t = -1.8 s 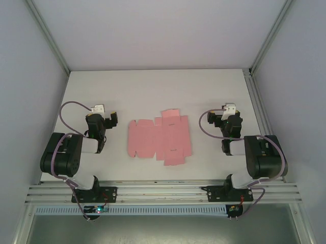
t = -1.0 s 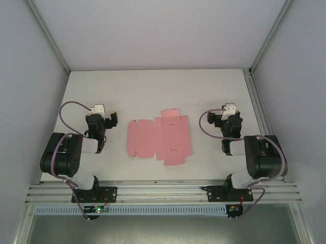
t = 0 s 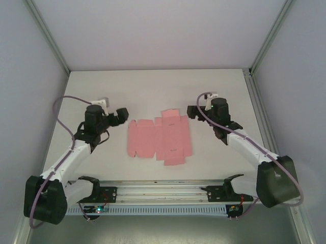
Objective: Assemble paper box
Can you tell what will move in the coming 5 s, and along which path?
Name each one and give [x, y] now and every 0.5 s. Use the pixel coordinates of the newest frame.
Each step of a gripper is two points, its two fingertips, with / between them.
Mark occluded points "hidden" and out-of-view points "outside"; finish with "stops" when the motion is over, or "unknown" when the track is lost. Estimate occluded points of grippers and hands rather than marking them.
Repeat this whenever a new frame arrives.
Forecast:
pink paper box: [160, 137] [160, 137] [160, 137] [162, 137] [162, 135] [160, 128] [163, 133] [167, 138] [167, 140] [162, 138] [157, 134]
robot's left gripper: [110, 112]/[126, 109] [121, 133]/[136, 131] [125, 137]/[139, 135] [134, 135]/[143, 133] [137, 130]/[138, 130] [131, 125]/[131, 125] [114, 129]/[125, 126] [110, 115]/[125, 110] [128, 114]/[143, 112] [140, 114]/[152, 117] [135, 112]/[151, 114]
robot's right gripper: [191, 106]/[207, 105] [181, 130]/[191, 131] [179, 134]/[187, 135] [180, 134]/[187, 135] [179, 135]/[185, 135] [179, 128]/[182, 126] [183, 123]/[184, 123] [180, 113]/[180, 113] [176, 117]/[176, 116] [172, 113]/[172, 112] [167, 112]/[167, 112]

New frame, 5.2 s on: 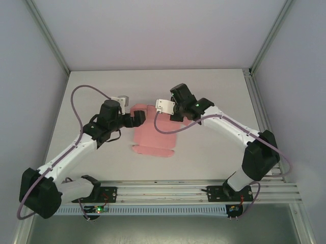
pink paper box: [157, 130] [155, 126] [154, 127] [153, 126] [155, 126] [156, 126] [158, 123] [160, 123] [161, 124] [162, 126] [163, 126]
robot's left gripper: [128, 114]/[144, 113] [108, 127]/[125, 121] [112, 123]/[127, 115] [124, 119]/[138, 115] [130, 120]/[145, 117] [126, 125]/[142, 122] [108, 130]/[124, 122] [112, 117]/[126, 109] [131, 111]/[140, 110] [141, 112]/[148, 113] [142, 119]/[149, 120]

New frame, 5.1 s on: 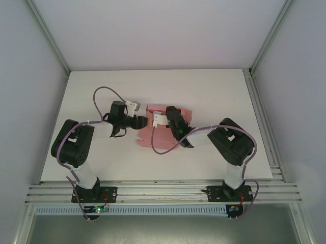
pink paper box: [163, 127] [163, 127] [162, 127] [162, 127] [161, 128] [159, 127] [156, 126] [155, 128] [155, 127] [157, 124] [158, 121]
robot's left gripper: [143, 118]/[149, 120] [146, 116]/[152, 118] [148, 115]/[149, 115] [147, 114]/[148, 114] [146, 114]/[147, 114] [148, 112]/[149, 112] [140, 117]/[141, 117] [142, 114]/[142, 114] [145, 115]/[145, 115] [147, 114]/[148, 114] [144, 111]/[144, 111]
robot's right gripper: [168, 107]/[168, 107] [167, 109]/[168, 109] [168, 110]/[168, 110] [167, 110]/[167, 110] [167, 111]/[167, 111] [169, 110]/[169, 110] [170, 114]/[178, 99] [176, 107]/[192, 90] [168, 115]/[181, 100] [171, 108]/[187, 94] [187, 119]/[206, 110]

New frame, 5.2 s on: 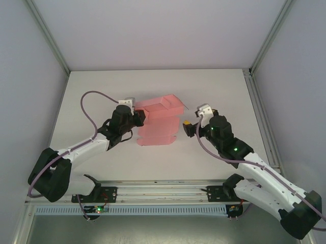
pink paper box: [159, 119] [160, 124] [161, 128] [161, 129] [160, 128] [160, 129] [160, 131] [157, 130] [155, 124] [155, 118] [156, 114]
robot's left gripper: [144, 112]/[144, 111] [147, 114]/[148, 114] [151, 116]/[152, 116] [151, 116]/[151, 116] [149, 115]/[150, 115] [148, 113]/[149, 113] [151, 116]/[151, 116] [150, 116]/[150, 116] [143, 114]/[144, 114] [140, 108]/[141, 108] [140, 103]/[141, 103]
robot's right gripper: [186, 120]/[205, 111] [185, 117]/[202, 105] [183, 115]/[200, 102] [176, 119]/[191, 105] [177, 116]/[194, 103] [197, 118]/[216, 108] [185, 123]/[196, 114] [171, 128]/[178, 119] [171, 118]/[187, 108] [170, 121]/[180, 120] [174, 117]/[174, 117]

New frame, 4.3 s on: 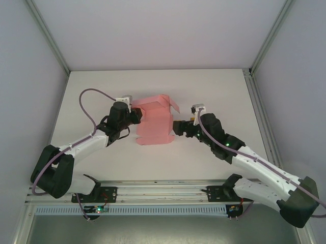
pink paper box: [155, 119] [156, 116] [157, 112] [158, 109] [156, 110] [154, 120] [152, 129] [150, 130] [152, 126] [155, 121] [158, 116]
robot's left gripper: [140, 110]/[141, 110] [139, 106]/[140, 106] [145, 99]/[146, 98] [148, 94]/[148, 94] [145, 95]/[146, 95] [140, 111]/[140, 111] [140, 113]/[141, 114] [140, 113]/[141, 113] [139, 114]/[139, 114] stops
robot's right gripper: [174, 121]/[190, 118] [174, 117]/[174, 117] [173, 115]/[173, 115] [168, 119]/[168, 119] [167, 120]/[170, 119] [200, 111]/[213, 110] [177, 117]/[182, 113] [163, 126]/[166, 120] [158, 119]/[163, 114] [164, 106]/[165, 106] [167, 97]/[167, 97]

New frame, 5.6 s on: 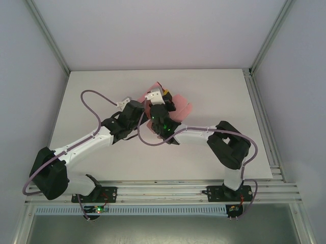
pink paper box: [163, 109] [158, 112] [154, 119] [142, 138] [141, 142] [151, 140] [158, 140] [156, 140] [150, 141] [148, 139] [154, 132]
robot's left gripper: [143, 114]/[144, 113] [139, 115]/[140, 114] [135, 114]/[136, 114] [141, 120]/[141, 121] [151, 122]/[151, 123] [157, 120]/[157, 128] [165, 105]/[166, 125] [106, 104]/[127, 107] [101, 127]/[120, 124] [99, 125]/[118, 121] [109, 116]/[128, 116]
robot's right gripper: [167, 90]/[168, 90] [164, 100]/[178, 93] [181, 104]/[201, 95] [189, 111]/[207, 106] [192, 117]/[211, 113] [197, 117]/[215, 114] [192, 122]/[209, 116] [161, 129]/[165, 111] [153, 120]/[146, 108] [156, 120]/[156, 120] [172, 113]/[172, 113]

